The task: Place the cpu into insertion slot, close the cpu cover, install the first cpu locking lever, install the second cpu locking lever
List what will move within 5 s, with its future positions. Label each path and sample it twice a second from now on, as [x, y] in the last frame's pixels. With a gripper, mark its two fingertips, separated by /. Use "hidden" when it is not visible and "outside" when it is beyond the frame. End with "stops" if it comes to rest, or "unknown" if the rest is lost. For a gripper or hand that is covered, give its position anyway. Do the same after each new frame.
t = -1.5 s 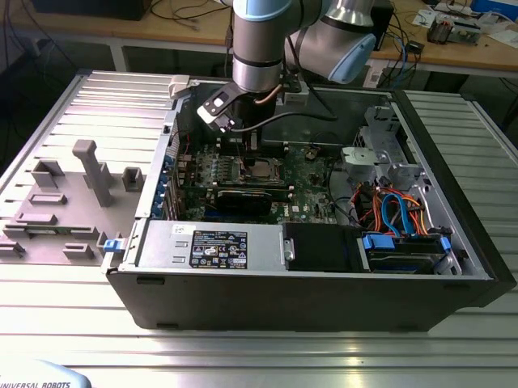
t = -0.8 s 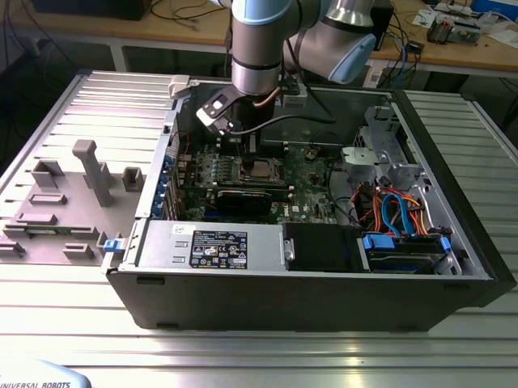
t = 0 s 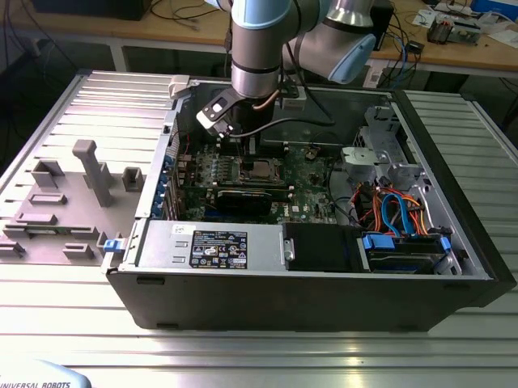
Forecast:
gripper: [247, 169]/[247, 169] [247, 168]/[247, 168] [247, 167]/[247, 166] [251, 167]/[251, 167] [256, 167]/[256, 167] [258, 167]/[258, 167] [260, 167]/[260, 167] [260, 167]/[260, 167] [261, 166]/[261, 165] [261, 159]/[261, 158] [262, 153]/[262, 152]

